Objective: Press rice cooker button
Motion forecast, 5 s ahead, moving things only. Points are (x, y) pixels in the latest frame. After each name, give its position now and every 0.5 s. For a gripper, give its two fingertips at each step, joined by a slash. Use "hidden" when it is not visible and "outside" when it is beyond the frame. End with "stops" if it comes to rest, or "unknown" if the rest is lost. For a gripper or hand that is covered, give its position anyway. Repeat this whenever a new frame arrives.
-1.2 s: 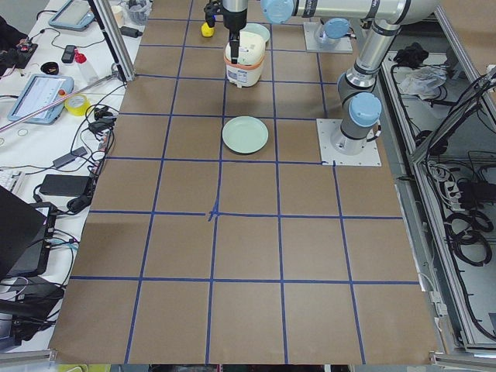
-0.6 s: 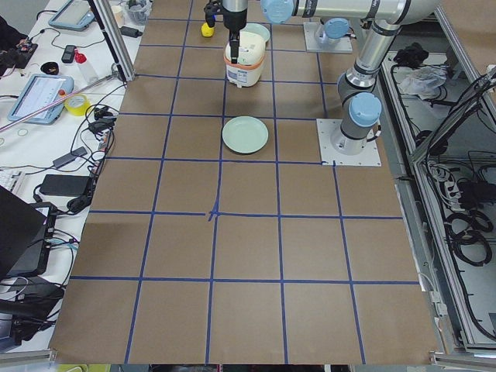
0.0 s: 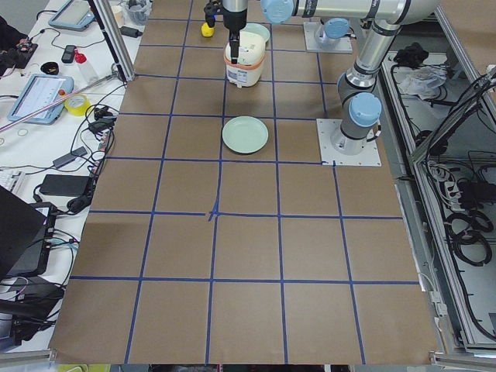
right gripper: (235, 21)/(235, 19) (237, 21)/(237, 19) (239, 21)/(239, 19) (242, 22)/(242, 20) (246, 24)/(246, 22) (248, 27)/(248, 25) (248, 30)/(248, 28) (248, 33)/(248, 32) (248, 35)/(248, 34) (247, 36)/(247, 34) (246, 32)/(246, 30)

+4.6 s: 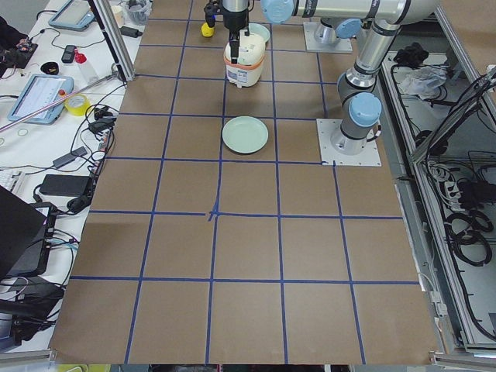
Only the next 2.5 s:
right gripper: (247, 36)/(247, 34) (246, 31)/(246, 30) (245, 27)/(245, 25) (241, 25)/(241, 24) (237, 24)/(237, 22) (235, 22)/(235, 21)

